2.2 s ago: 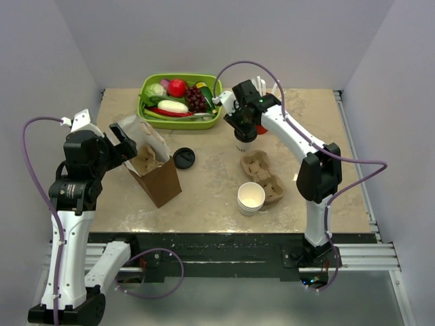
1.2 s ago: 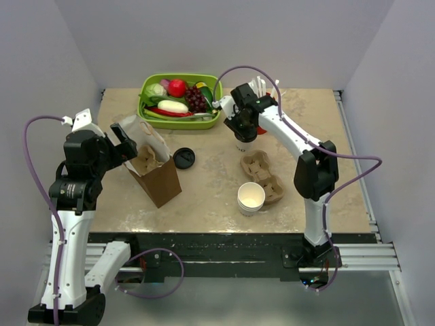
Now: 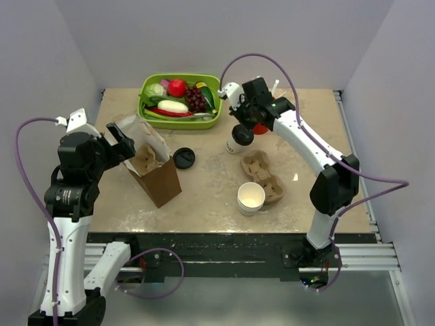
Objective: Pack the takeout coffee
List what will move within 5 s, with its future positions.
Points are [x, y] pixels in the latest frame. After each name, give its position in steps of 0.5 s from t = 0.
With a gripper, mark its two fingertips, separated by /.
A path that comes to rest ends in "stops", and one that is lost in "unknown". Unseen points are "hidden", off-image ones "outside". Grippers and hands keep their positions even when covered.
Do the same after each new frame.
white coffee cup with black lid: [239, 139] [232, 139] [231, 139] [231, 139] [231, 138] [231, 138] [231, 138] [230, 137] [228, 137] stops
robot's right gripper: [242, 123]/[243, 123] [232, 130]/[237, 124] [219, 136]/[228, 126] [219, 129]/[230, 125] [217, 133]/[229, 128] [234, 120]/[246, 114] [234, 127]/[244, 120] [236, 126]/[241, 124] [234, 127]/[237, 126] [235, 127]/[237, 126] [236, 120]/[236, 120]

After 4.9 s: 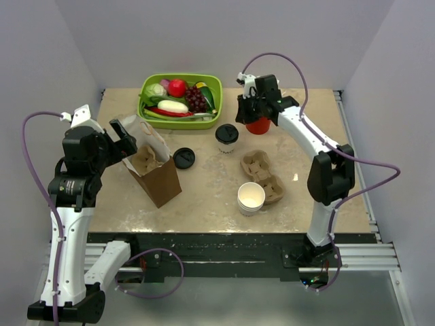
white coffee cup with black lid: [226, 138] [226, 138] [226, 137] [224, 136] [224, 124] [198, 105] [161, 137] [149, 151] [151, 159] [150, 169] [152, 173]
robot's left gripper: [109, 149]/[134, 138] [108, 149]/[134, 138] [108, 149]/[133, 139] [107, 150]/[133, 139] [106, 149]/[132, 138] [95, 151]/[121, 136] [103, 158]/[122, 145] [114, 158]/[123, 152] [123, 152]/[123, 152] [128, 153]/[128, 153] [130, 154]/[130, 154]
robot's right gripper: [237, 120]/[237, 120] [230, 127]/[237, 125] [231, 128]/[236, 127] [233, 128]/[233, 128] [233, 117]/[233, 117] [210, 94]/[210, 93] [167, 123]/[167, 123] [154, 139]/[154, 139] [155, 143]/[155, 143] [156, 155]/[157, 155] [157, 161]/[157, 161]

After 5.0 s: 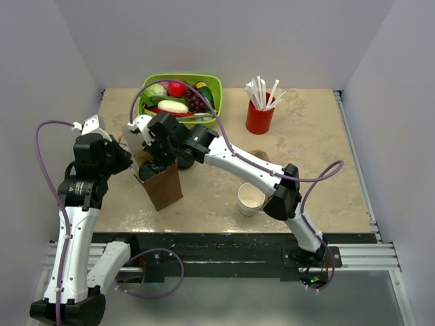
robot's left gripper: [130, 154]/[130, 154] [130, 154]/[130, 154] [129, 154]/[129, 154] [128, 154]/[128, 154] [128, 154]/[128, 154] [127, 154]/[128, 154] [126, 155]/[127, 155] [125, 156]/[128, 154] [120, 156]/[129, 152] [115, 156]/[128, 149] [111, 158]/[131, 148]
robot's right gripper: [157, 161]/[157, 160] [158, 161]/[159, 161] [156, 162]/[160, 156] [150, 158]/[158, 148] [140, 146]/[152, 132] [141, 135]/[161, 110] [188, 90]/[214, 76] [235, 88]/[263, 84] [250, 90]/[277, 88] [254, 103]/[276, 100] [253, 111]/[272, 109]

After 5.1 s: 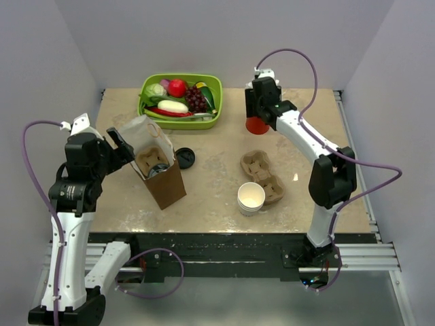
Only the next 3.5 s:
white wrapped straw: hidden hidden [266, 79] [198, 98] [157, 125] [154, 146] [154, 152] [154, 152]
robot's left gripper: [110, 158]/[131, 147] [106, 158]/[131, 145] [105, 157]/[130, 144] [98, 154]/[124, 141] [78, 157]/[105, 140] stops
robot's right gripper: [253, 110]/[272, 108] [263, 105]/[265, 104] [270, 87]/[271, 87] [229, 73]/[229, 73] [161, 122]/[162, 120] [154, 128]/[166, 107] [152, 121]/[169, 97] [244, 94]/[270, 92]

